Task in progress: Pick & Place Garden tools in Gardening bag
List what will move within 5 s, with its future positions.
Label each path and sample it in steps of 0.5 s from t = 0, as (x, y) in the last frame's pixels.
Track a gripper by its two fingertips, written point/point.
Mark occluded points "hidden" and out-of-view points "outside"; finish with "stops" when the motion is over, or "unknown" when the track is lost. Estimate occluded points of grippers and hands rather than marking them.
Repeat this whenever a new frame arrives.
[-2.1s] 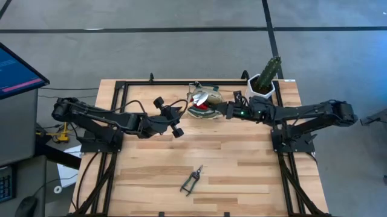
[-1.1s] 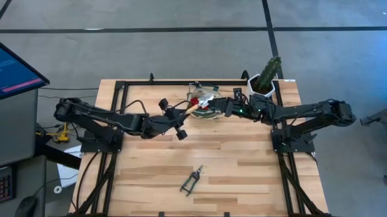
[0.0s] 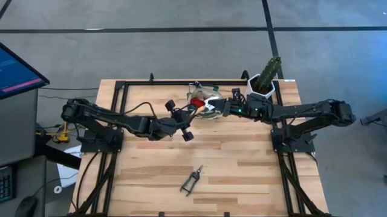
wooden-handled hand fork: (204, 108) (205, 108) (208, 108) (218, 107) (229, 106) (236, 104) (227, 103) (214, 107) (209, 107) stops
robot's left gripper: (193, 111)/(195, 113) (194, 111)/(197, 115) (187, 102)/(191, 110) (180, 98)/(185, 105) stops
robot's right gripper: (208, 102)/(208, 102) (208, 102)/(208, 102) (211, 103)/(211, 103) (225, 110)/(225, 110) (236, 108)/(236, 108) (236, 101)/(236, 101) (231, 98)/(231, 98) (226, 103)/(226, 103) (221, 105)/(221, 105) (221, 104)/(221, 104) (218, 109)/(221, 106)

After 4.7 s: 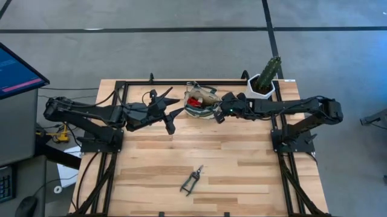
robot's right gripper: (220, 105)/(220, 105) (216, 110)/(222, 105) (218, 107)/(224, 100) (229, 109)/(229, 109) (231, 112)/(231, 112) (231, 110)/(231, 110) (221, 111)/(221, 111) (216, 110)/(216, 110) (219, 105)/(219, 105) (218, 95)/(218, 95) (214, 100)/(214, 100)

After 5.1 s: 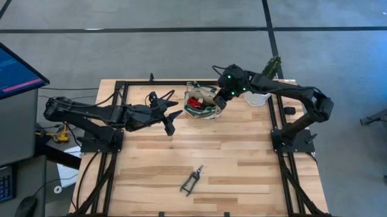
robot's left gripper: (178, 103)/(182, 109) (178, 103)/(182, 109) (178, 103)/(182, 109) (178, 103)/(182, 109) (178, 103)/(182, 109) (178, 103)/(182, 109) (178, 103)/(182, 109) (179, 109)/(182, 115) (182, 118)/(183, 123) (183, 128)/(183, 128) (186, 140)/(186, 140)
robot's right gripper: (213, 99)/(213, 99) (219, 105)/(219, 105) (216, 100)/(216, 100) (220, 106)/(220, 106) (214, 104)/(214, 104) (219, 108)/(219, 108) (225, 97)/(225, 97) (229, 99)/(229, 99) (225, 120)/(225, 120) (222, 133)/(222, 133) (232, 147)/(232, 147)

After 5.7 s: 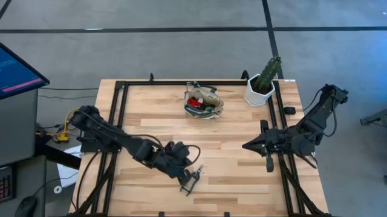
green pruning shears: (192, 181) (192, 181) (192, 181) (192, 181) (192, 181) (192, 181) (192, 181) (192, 179) (191, 170) (188, 150) (183, 133)
robot's left gripper: (192, 162)/(192, 162) (184, 179)/(184, 179) (186, 178)/(187, 180) (182, 177)/(186, 182) (182, 179)/(186, 183) (185, 183)/(189, 187) (186, 184)/(187, 184) (187, 180)/(187, 180) (187, 173)/(187, 173) (184, 153)/(184, 153) (180, 134)/(180, 134)
robot's right gripper: (243, 146)/(243, 146) (241, 145)/(241, 145) (235, 149)/(235, 149) (235, 149)/(235, 149) stops

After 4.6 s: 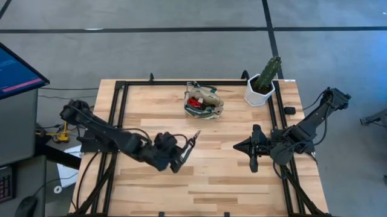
green pruning shears: (188, 146) (183, 129) (182, 118) (183, 119) (177, 113) (174, 110) (174, 108) (178, 108) (181, 108) stops
robot's left gripper: (183, 150)/(184, 150) (179, 131)/(179, 131) (179, 118)/(179, 119) (179, 118)/(179, 118) (175, 106)/(175, 106) (169, 108)/(169, 108) (169, 106)/(169, 106) (171, 106)/(171, 106) (178, 107)/(178, 107) (178, 106)/(178, 106) (177, 103)/(181, 107)
robot's right gripper: (234, 146)/(234, 146) (233, 147)/(233, 147) (230, 148)/(230, 148) (222, 136)/(222, 136) (206, 123)/(206, 123) (187, 116)/(187, 116) (180, 113)/(181, 111) (179, 106)/(183, 101) (180, 103)/(183, 100) (183, 99)/(183, 98) (183, 99)/(183, 99)

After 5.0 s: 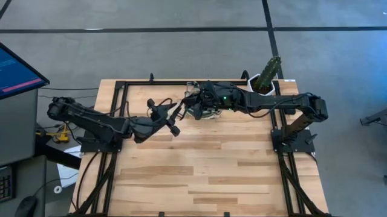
green pruning shears: (183, 107) (193, 108) (200, 108) (203, 109) (204, 109) (205, 108) (205, 107) (206, 105) stops
robot's left gripper: (177, 103)/(181, 107) (168, 95)/(174, 102) (164, 92)/(169, 98) (164, 93)/(170, 98) (163, 92)/(168, 98) stops
robot's right gripper: (183, 99)/(183, 99) (191, 103)/(191, 102) (196, 109)/(196, 109) (199, 106)/(199, 106) (197, 111)/(197, 110) (197, 105)/(197, 104) (201, 104)/(201, 103) stops

